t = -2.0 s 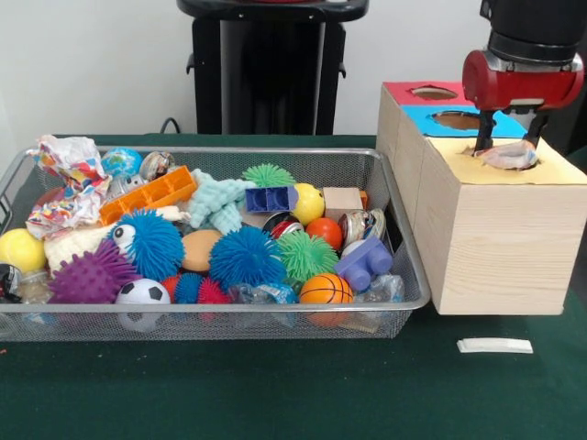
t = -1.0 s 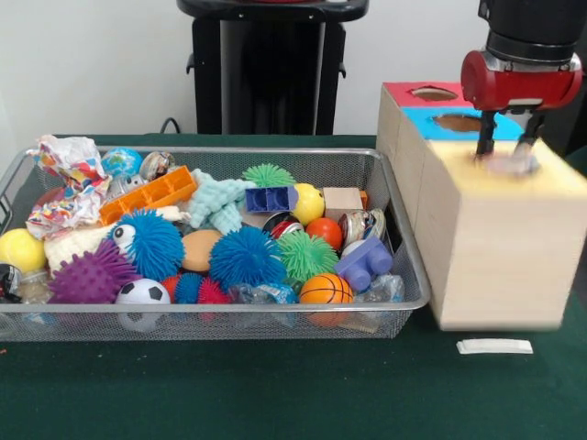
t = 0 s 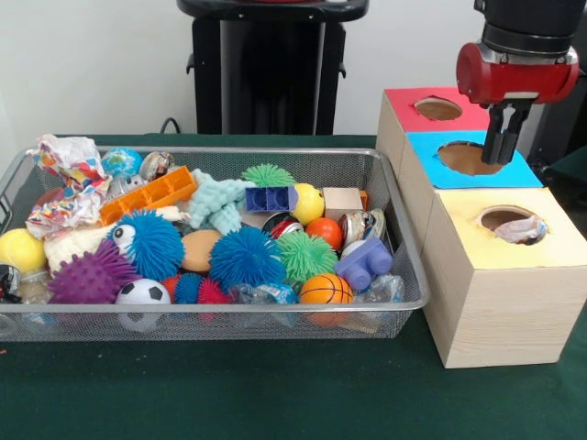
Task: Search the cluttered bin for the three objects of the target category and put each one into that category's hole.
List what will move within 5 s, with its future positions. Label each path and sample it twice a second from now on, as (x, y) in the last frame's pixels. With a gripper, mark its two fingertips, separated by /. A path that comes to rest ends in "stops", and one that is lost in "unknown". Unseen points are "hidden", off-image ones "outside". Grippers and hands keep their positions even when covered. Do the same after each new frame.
gripper: (493, 165)/(493, 165) (488, 166)/(488, 166) (472, 170)/(472, 170) (469, 176)/(469, 176) (454, 180)/(454, 180) (401, 181)/(401, 181) (421, 175)/(421, 175) (460, 182)/(460, 182) (476, 205)/(476, 205) (494, 212)/(494, 212) (538, 217)/(538, 217)

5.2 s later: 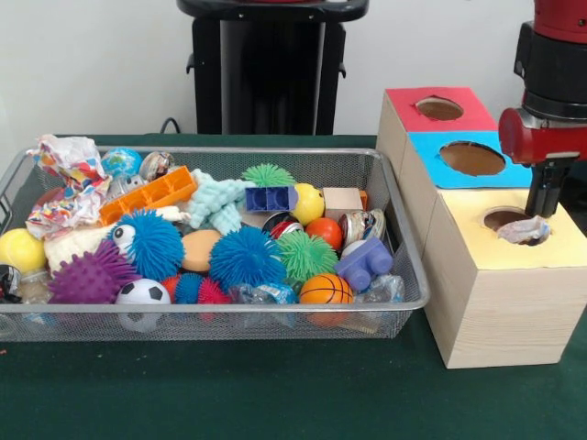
pale crumpled paper: (524, 230) (525, 230) (523, 231) (523, 238) hidden (519, 244) stops
gripper: (539, 218)/(539, 218) (539, 220)/(539, 220) (539, 222)/(539, 222) (533, 230)/(533, 230) (502, 259)/(502, 259) (502, 265)/(502, 265) (496, 211)/(496, 211) (497, 126)/(497, 126) (385, 139)/(385, 139) (281, 173)/(281, 173) (270, 171)/(270, 171)

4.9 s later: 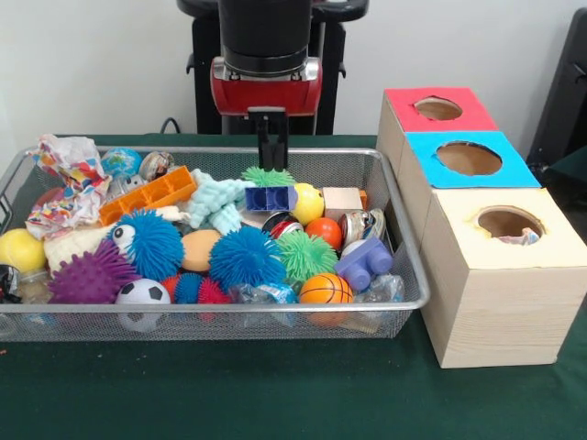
gripper: (269, 174)/(269, 174) (269, 162)/(269, 162) (230, 161)/(230, 161) (177, 176)/(177, 176) (152, 197)/(147, 198) (156, 200)/(119, 206) (144, 197)/(108, 203) (96, 187)/(61, 192) (86, 184)/(54, 188) (108, 196)/(79, 201) (101, 198)/(101, 198)

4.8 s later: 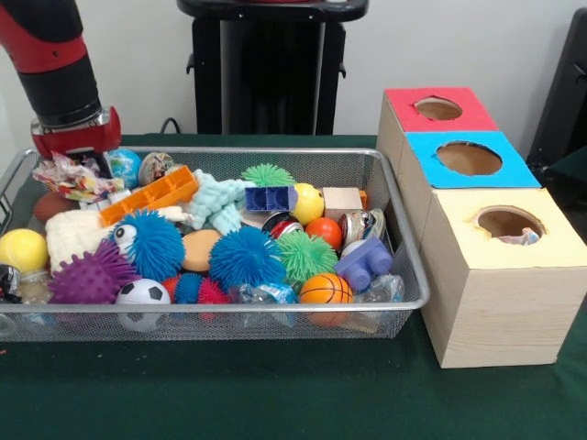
colorful crumpled wrapping paper: (79, 178) (80, 178) (102, 120) (177, 77) (290, 73) (348, 61) (394, 36) (425, 49) (444, 101) (471, 144) (505, 179)
gripper: (101, 198)/(101, 198) (102, 197)/(102, 197) (119, 139)/(119, 139) (188, 98)/(188, 98) (297, 94)/(297, 94) (359, 83)/(359, 83) (402, 52)/(402, 52) (429, 68)/(429, 68) (444, 121)/(444, 121) (471, 163)/(471, 163) (508, 199)/(508, 199)

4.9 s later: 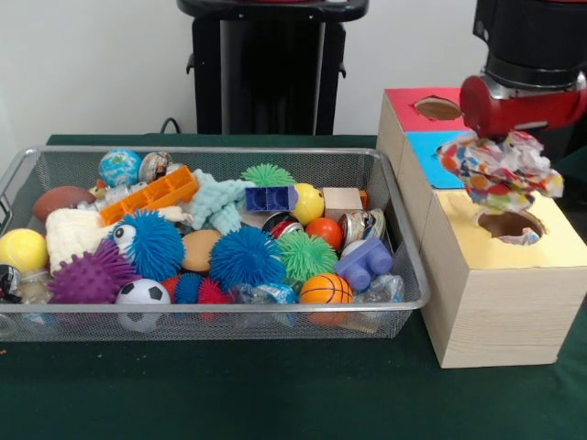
colorful crumpled wrapping paper: (501, 172) (524, 203) (508, 225) (504, 226) (504, 225) (503, 207) (503, 201) (507, 207) (512, 216) (517, 223) (519, 228)
gripper: (498, 190)/(498, 190) (525, 224)/(525, 224) (510, 246)/(510, 246) (507, 249)/(507, 249) (506, 250)/(506, 250) (503, 230)/(503, 230) (499, 218)/(499, 218) (497, 230)/(497, 230) (496, 246)/(496, 246) (490, 264)/(490, 264) (494, 273)/(493, 273)

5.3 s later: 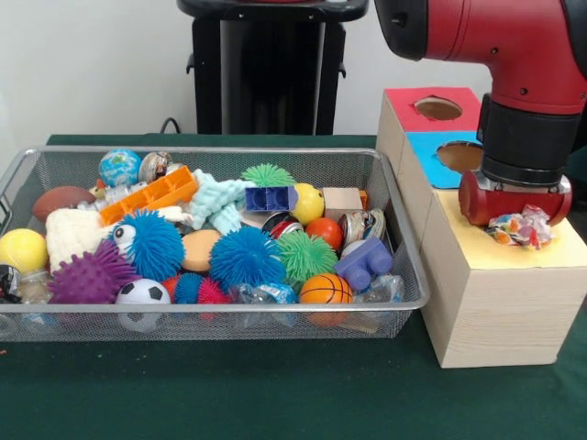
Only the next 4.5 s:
colorful crumpled wrapping paper: (520, 230) (518, 225) (517, 221) stops
gripper: (508, 280)/(482, 280) (507, 276)/(481, 275) (507, 220)/(480, 219) (514, 157)/(477, 155) (489, 148)/(489, 148) (488, 148)/(488, 148) (495, 147)/(495, 147) (513, 177)/(513, 177) (507, 217)/(507, 217) (469, 259)/(469, 259)

